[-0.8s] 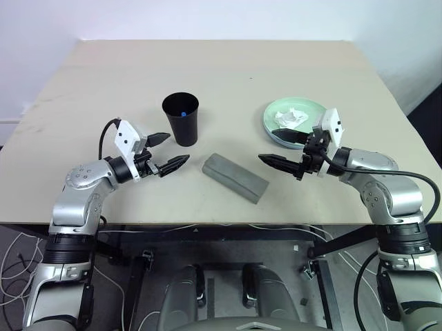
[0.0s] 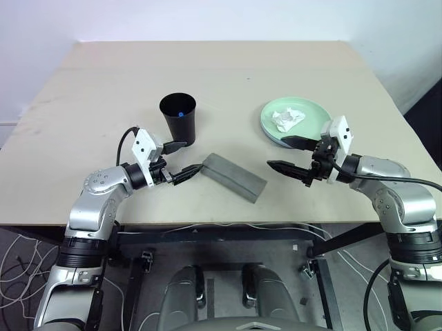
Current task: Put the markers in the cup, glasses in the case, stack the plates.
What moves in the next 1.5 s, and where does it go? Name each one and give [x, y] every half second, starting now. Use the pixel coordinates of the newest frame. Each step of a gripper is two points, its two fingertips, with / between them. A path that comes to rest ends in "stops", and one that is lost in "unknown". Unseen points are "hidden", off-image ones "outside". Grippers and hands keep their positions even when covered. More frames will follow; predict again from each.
left gripper: [187, 143]/[203, 165] [184, 143]/[201, 164] [181, 142]/[199, 163] [178, 142]/[196, 163]

